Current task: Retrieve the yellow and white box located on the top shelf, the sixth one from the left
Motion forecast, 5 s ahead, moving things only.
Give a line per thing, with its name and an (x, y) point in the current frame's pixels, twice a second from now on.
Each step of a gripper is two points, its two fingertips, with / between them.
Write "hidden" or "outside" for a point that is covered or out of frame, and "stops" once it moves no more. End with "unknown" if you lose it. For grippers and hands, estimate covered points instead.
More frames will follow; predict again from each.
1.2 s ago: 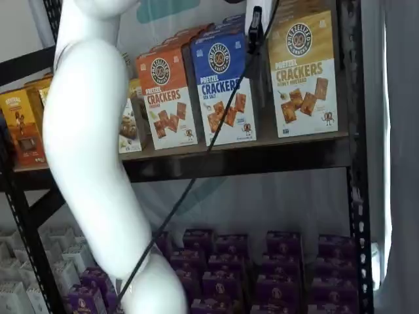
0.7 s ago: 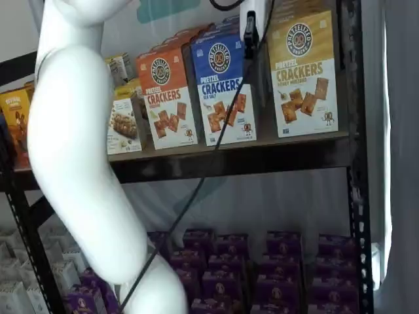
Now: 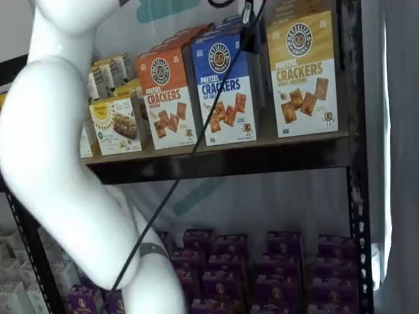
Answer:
black two-finger gripper: (247, 50)/(255, 48) (263, 40)/(269, 41) (273, 37)/(279, 41) (278, 39)/(285, 43) (282, 43)/(289, 46) (287, 48)/(293, 50) (288, 50)/(294, 51) (289, 51)/(294, 52) (289, 52)/(295, 52) (289, 50)/(295, 52) (285, 49)/(292, 51)

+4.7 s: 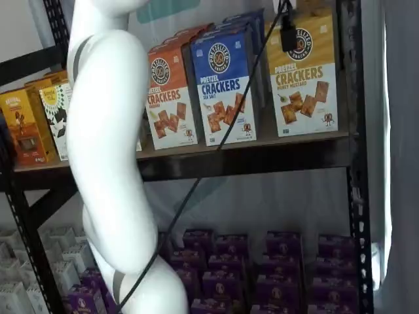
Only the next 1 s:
yellow and white pretzel cracker box: (302, 77) (296, 77) (289, 77)
black two-finger gripper: (289, 50)/(295, 51) (283, 49)/(289, 50) (276, 49)/(283, 50)

